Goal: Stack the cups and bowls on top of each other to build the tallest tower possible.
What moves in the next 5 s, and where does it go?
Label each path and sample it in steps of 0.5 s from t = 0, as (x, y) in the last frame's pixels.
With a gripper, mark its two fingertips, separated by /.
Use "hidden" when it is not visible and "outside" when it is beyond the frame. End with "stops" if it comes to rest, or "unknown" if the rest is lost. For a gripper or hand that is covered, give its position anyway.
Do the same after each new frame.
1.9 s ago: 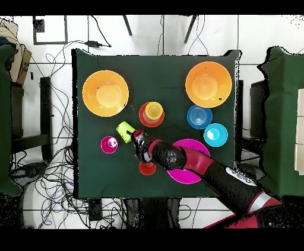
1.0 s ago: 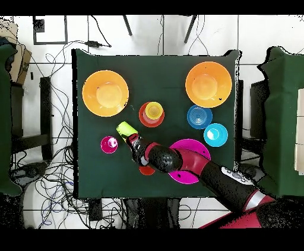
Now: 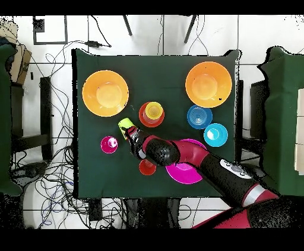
lime green cup: (127, 129) (128, 128) (129, 127) (133, 127) (135, 128) (142, 130) (147, 134) (150, 143) (145, 144) (143, 145) hidden
gripper: (124, 128)/(129, 134) (128, 125)/(132, 131) (131, 121)/(135, 127) (134, 120)/(134, 120) (134, 120)/(134, 120) (136, 122)/(136, 122) (142, 128)/(142, 128) (144, 138)/(144, 138) (140, 141)/(140, 141) (140, 140)/(140, 140) (147, 136)/(147, 136)

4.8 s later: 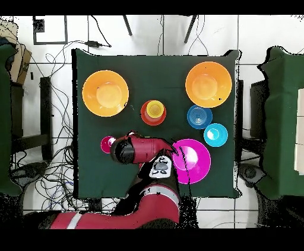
lime green cup: hidden (159, 140) (158, 139) (157, 137) (155, 136) (154, 136) (154, 136) (154, 139) (155, 142) (156, 142) (154, 140)
gripper: (144, 137)/(144, 137) (155, 132)/(155, 132) (155, 130)/(155, 130) (154, 129)/(155, 131) (150, 127)/(156, 134) (146, 130)/(152, 136) (145, 131)/(151, 138) (145, 134)/(151, 141) (149, 136)/(151, 138) (152, 135)/(152, 135) (151, 134)/(151, 134)

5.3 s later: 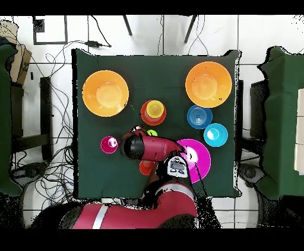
lime green cup: (150, 138) (142, 137) (135, 141) (129, 147) (125, 151) hidden hidden hidden hidden hidden hidden
pink cup: (109, 144) (109, 144) (109, 144) (109, 144) (109, 145) (111, 145) (110, 150) (109, 155) stops
gripper: (146, 133)/(146, 133) (138, 131)/(138, 131) (131, 134)/(131, 134) (124, 141)/(124, 141) (121, 145)/(121, 145) (124, 147)/(124, 147) (122, 153)/(122, 153) (122, 155)/(122, 155) (123, 155)/(123, 155) (126, 150)/(131, 158) (128, 148)/(133, 155)

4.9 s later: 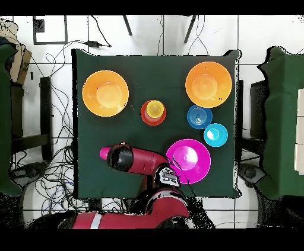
gripper: (128, 148)/(133, 155) (127, 145)/(132, 152) (129, 142)/(134, 149) (129, 135)/(134, 143) (131, 125)/(136, 133) (131, 113)/(136, 121) (130, 102)/(136, 110) (131, 95)/(136, 103) (130, 94)/(136, 102) (130, 91)/(136, 99) (130, 90)/(136, 99)

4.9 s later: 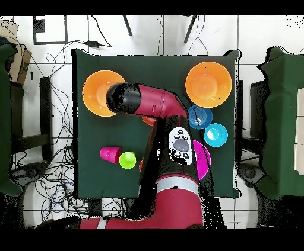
gripper: (130, 91)/(136, 99) (131, 91)/(136, 99) (132, 90)/(138, 99) (134, 89)/(140, 97) (134, 89)/(140, 98) (135, 88)/(141, 96) (138, 87)/(143, 95) (136, 83)/(142, 92) (136, 79)/(142, 88) (133, 78)/(139, 87) (133, 82)/(139, 90)

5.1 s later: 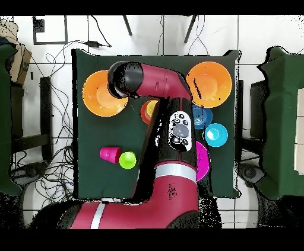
gripper: (133, 82)/(139, 90) (133, 82)/(139, 91) (132, 83)/(138, 91) (131, 83)/(137, 91) (131, 83)/(137, 91) (131, 82)/(137, 90) (130, 76)/(136, 84) (123, 73)/(129, 81) (122, 80)/(128, 87) stops

